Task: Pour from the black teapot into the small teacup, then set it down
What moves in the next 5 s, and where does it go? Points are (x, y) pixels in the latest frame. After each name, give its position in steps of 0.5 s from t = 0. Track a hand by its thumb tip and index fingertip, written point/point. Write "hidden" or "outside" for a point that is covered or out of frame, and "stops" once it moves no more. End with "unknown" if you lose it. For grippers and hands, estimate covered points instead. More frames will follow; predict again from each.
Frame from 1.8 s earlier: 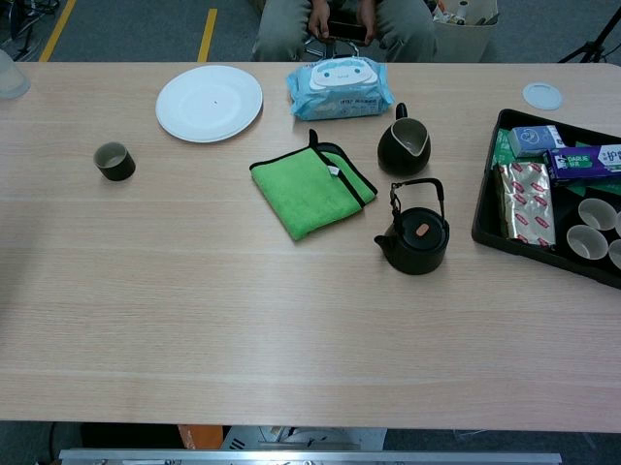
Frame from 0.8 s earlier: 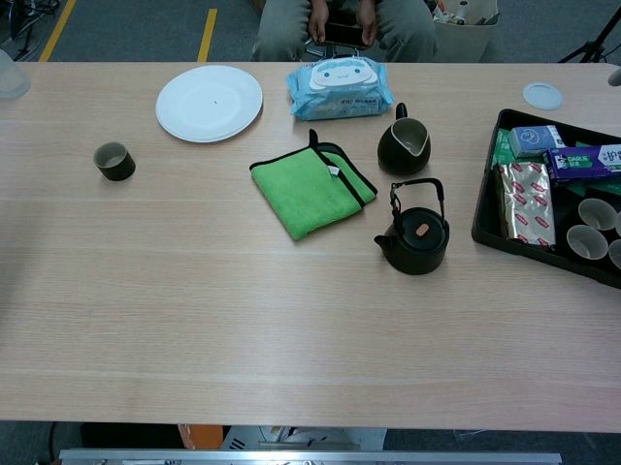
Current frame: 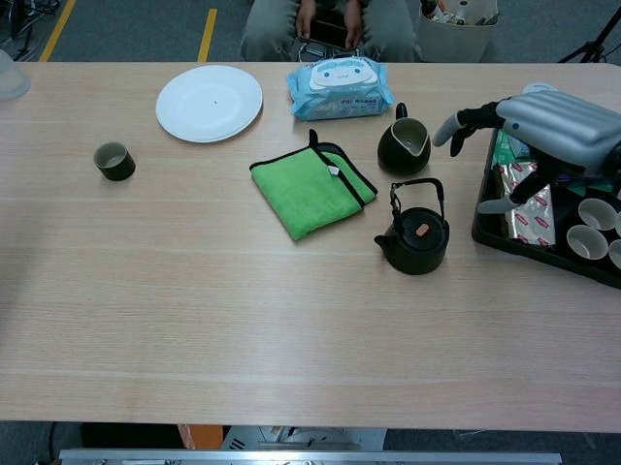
black teapot: (415, 235) (415, 235) (415, 235) (415, 235) (415, 235) (416, 237) (419, 241) (420, 244) (421, 247) stops
right robot hand: (479, 208)/(435, 143) (437, 213)/(395, 156) (409, 218)/(369, 168) (409, 223)/(370, 175) (417, 227)/(378, 178) (423, 230)/(384, 179) (429, 234)/(388, 180) (451, 255)/(405, 199) (457, 275)/(413, 225) (460, 293)/(420, 249) (463, 305)/(425, 263)

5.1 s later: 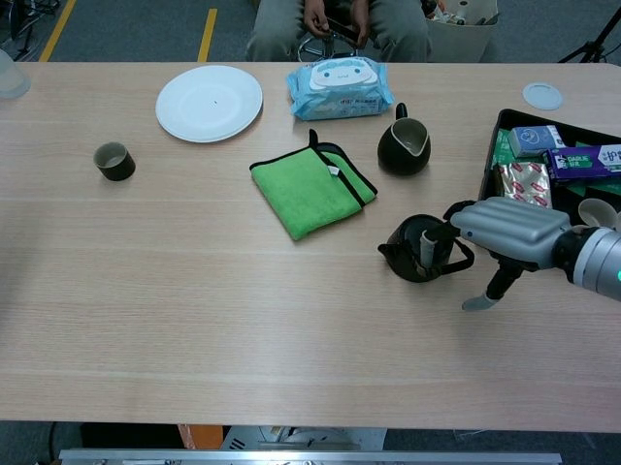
black teapot: (422, 249) (422, 249) (423, 252) (431, 259) (432, 259) (431, 257) (428, 254) (427, 252) (413, 240) (419, 214) (425, 205)
right robot hand: (464, 307)/(426, 266) (465, 318)/(430, 274) (468, 321)/(438, 284) (475, 325)/(447, 291) (478, 330)/(455, 303) (457, 310)/(466, 288) (429, 280)/(454, 251) (425, 275)/(455, 243) (421, 254)/(455, 220) (414, 223)/(459, 191) (413, 191)/(467, 173)

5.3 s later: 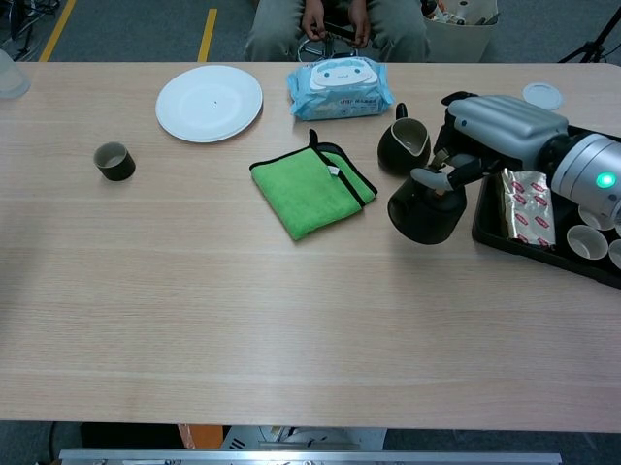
black teapot: (429, 201) (445, 184) (466, 170) (481, 158) (487, 155) (491, 155) (494, 157) (495, 158) stops
left robot hand: outside outside (20, 142)/(33, 83) (66, 138)/(86, 81) (81, 149)/(94, 95) (91, 165)/(106, 113) (100, 172)/(116, 124) (112, 177)/(125, 135) (116, 176)/(126, 139) (116, 176)/(124, 143) (116, 176)/(124, 146)
right robot hand: (412, 173)/(472, 163) (429, 161)/(486, 151) (449, 146)/(506, 137) (465, 131)/(526, 121) (471, 127)/(532, 117) (475, 127)/(536, 117) (477, 129)/(540, 118) (479, 131)/(542, 120) stops

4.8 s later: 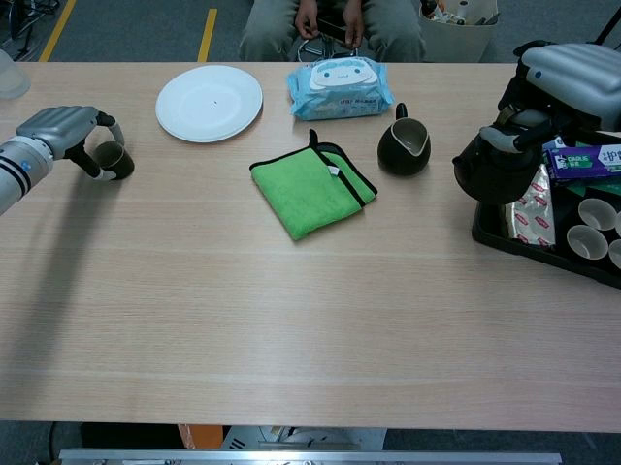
black teapot: (498, 159) (501, 160) (502, 159) (498, 160) (500, 163) (503, 162) (508, 162) (510, 161) (507, 159) (471, 159) (406, 164)
small dark teacup: (114, 161) (118, 162) (121, 160) (152, 169) (192, 186) (227, 212) (244, 224) stops
left robot hand: (115, 175)/(122, 145) (119, 176)/(128, 146) (121, 175)/(132, 144) (150, 186)/(165, 152) (186, 204)/(207, 170) (221, 231)/(244, 197) (238, 242)/(260, 210) (237, 240)/(261, 200) (234, 234)/(272, 166) (193, 197)/(226, 121) (118, 159)/(139, 72)
right robot hand: (481, 132)/(545, 121) (484, 133)/(548, 122) (485, 131)/(549, 120) (482, 134)/(546, 123) (484, 137)/(549, 126) (488, 135)/(554, 124) (493, 136)/(560, 125) (494, 136)/(561, 124) (489, 133)/(555, 122) (451, 134)/(512, 122) (380, 143)/(431, 128)

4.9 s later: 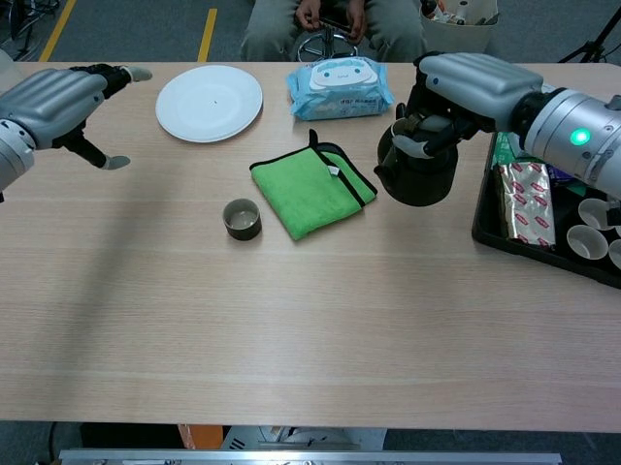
black teapot: (418, 163) (356, 170) (316, 169) (294, 167) (278, 169) (267, 170) (266, 166) (270, 162) (271, 162) (271, 167) (276, 171)
left robot hand: (129, 160)/(151, 76) (73, 153)/(89, 60) (55, 152)/(68, 57) (49, 151)/(58, 53) (44, 148)/(49, 48) (39, 148)/(43, 47) (41, 148)/(44, 47) (46, 149)/(49, 49) (47, 150)/(51, 49) (47, 152)/(51, 52) (51, 152)/(56, 53)
right robot hand: (394, 140)/(447, 126) (324, 152)/(367, 137) (280, 157)/(310, 140) (255, 158)/(281, 140) (236, 165)/(259, 147) (224, 171)/(244, 152) (224, 170)/(241, 151) (227, 166)/(243, 149) (230, 166)/(244, 148) (229, 172)/(247, 154) (234, 173)/(257, 154)

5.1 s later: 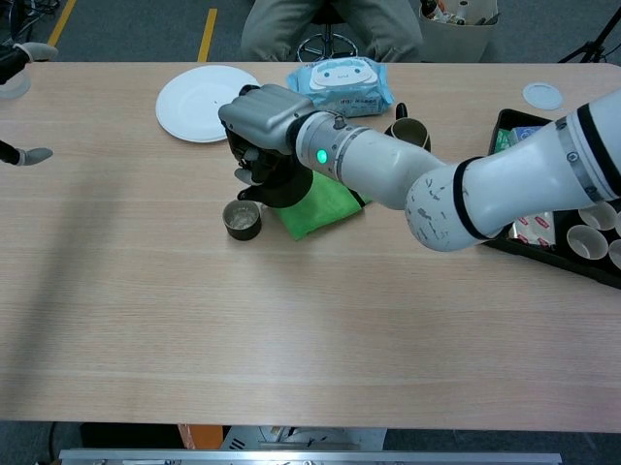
black teapot: (277, 171) (281, 175) (316, 183) (369, 204) (399, 217) (407, 227) (404, 231) (404, 232) (406, 229) (401, 226) (392, 222)
left robot hand: (51, 152)/(56, 53) (59, 154)/(68, 57) (69, 155)/(79, 59) (78, 157)/(90, 63) (87, 164)/(99, 72) (92, 168)/(105, 78) (95, 169)/(110, 80) (96, 170)/(112, 82) stops
right robot hand: (235, 172)/(258, 154) (242, 168)/(271, 152) (282, 173)/(318, 156) (339, 195)/(380, 180) (372, 211)/(412, 198) (383, 222)/(423, 209) (384, 225)/(425, 213) (384, 224)/(424, 214) (387, 219)/(422, 210) (384, 222)/(416, 210) (379, 229)/(400, 200)

